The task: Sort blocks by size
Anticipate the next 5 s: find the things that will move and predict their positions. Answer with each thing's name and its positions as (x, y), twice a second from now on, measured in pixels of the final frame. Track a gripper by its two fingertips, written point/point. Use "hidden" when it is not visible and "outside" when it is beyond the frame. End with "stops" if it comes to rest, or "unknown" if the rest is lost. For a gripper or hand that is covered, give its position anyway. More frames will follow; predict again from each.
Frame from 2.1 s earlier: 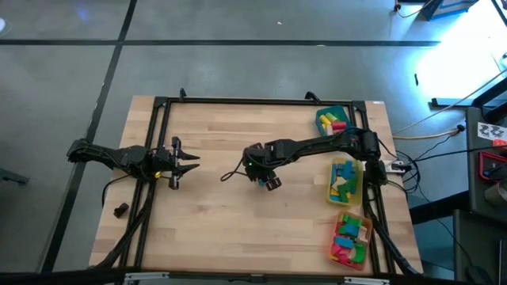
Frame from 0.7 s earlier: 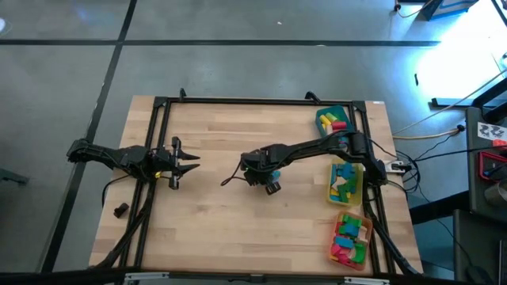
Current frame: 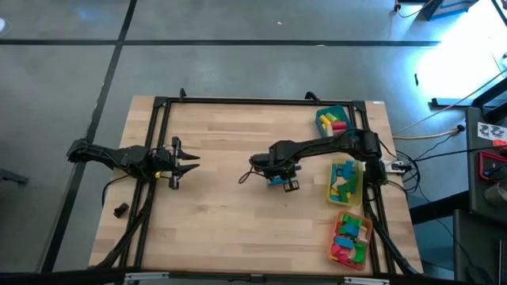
blue block: (292, 169) hidden hidden hidden hidden hidden (343, 173) stops
robot's right gripper: (288, 174)/(287, 171) (310, 177)/(309, 174) (337, 175)/(337, 172) (337, 182)/(338, 178) (295, 185)/(296, 180) (289, 183)/(290, 172) (285, 183)/(285, 172) (283, 182)/(282, 171) (281, 186)/(280, 176) (289, 184)/(288, 179) (321, 181)/(322, 176)

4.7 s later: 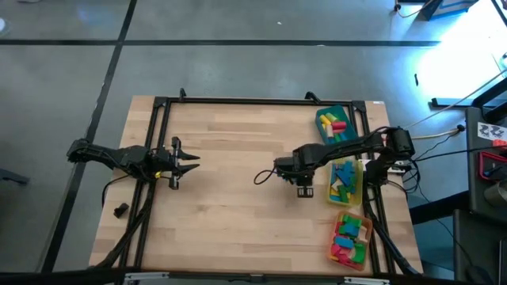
robot's right gripper: (302, 181)/(302, 176) (328, 183)/(329, 177) (344, 189)/(344, 183) (350, 186)/(351, 179) (349, 185)/(350, 173) (332, 191)/(332, 179) (314, 186)/(312, 173) (319, 167)/(319, 155) (322, 165)/(322, 154) (326, 165)/(326, 154) (318, 167)/(318, 157)

